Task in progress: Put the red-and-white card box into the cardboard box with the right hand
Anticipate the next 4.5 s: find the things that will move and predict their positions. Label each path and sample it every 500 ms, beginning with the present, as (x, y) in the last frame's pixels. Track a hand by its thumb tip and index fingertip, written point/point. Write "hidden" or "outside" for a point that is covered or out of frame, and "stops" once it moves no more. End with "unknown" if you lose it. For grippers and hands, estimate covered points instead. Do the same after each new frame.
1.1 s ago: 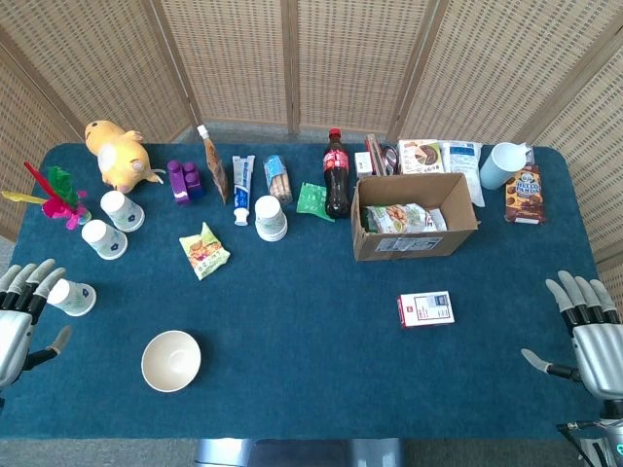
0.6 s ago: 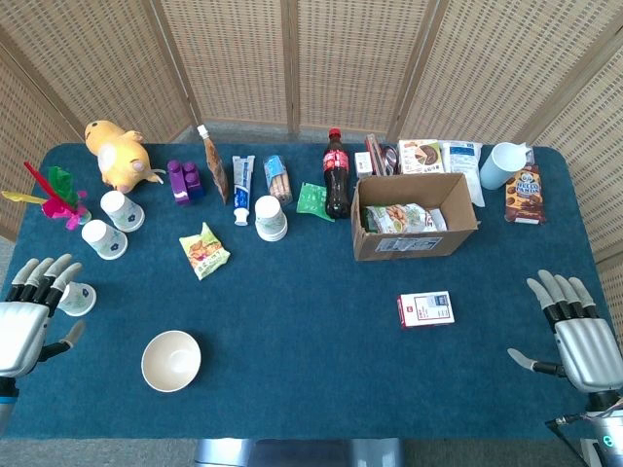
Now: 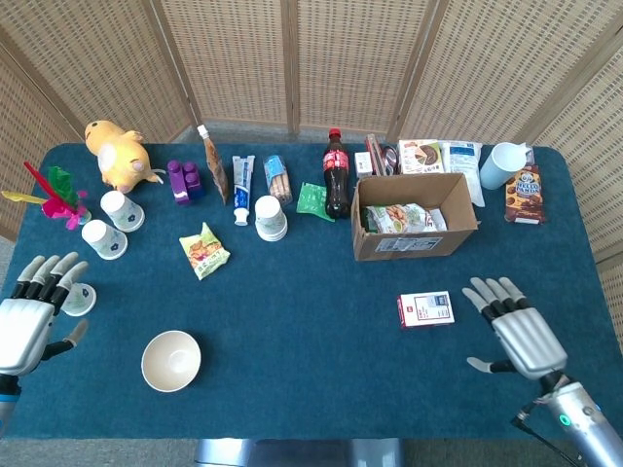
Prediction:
red-and-white card box: (425, 309) (425, 309) (425, 310) (424, 309) (424, 284) (418, 215) (411, 193) (413, 202) (430, 210) (430, 210)
left robot hand: (85, 322)/(87, 264) (77, 318)/(77, 260) (73, 314)/(70, 256) (69, 312)/(66, 255) (69, 313)/(65, 255) (60, 314)/(54, 256) (50, 312)/(42, 254) (48, 311)/(40, 254) (52, 316)/(44, 258) (54, 326)/(47, 269)
right robot hand: (468, 360)/(463, 290) (443, 347)/(432, 283) (437, 336)/(424, 281) (436, 329)/(423, 288) (437, 305)/(424, 262) (433, 238)/(418, 191) (433, 218)/(414, 171) (430, 221)/(407, 161) (451, 236)/(441, 165) (507, 287)/(520, 216)

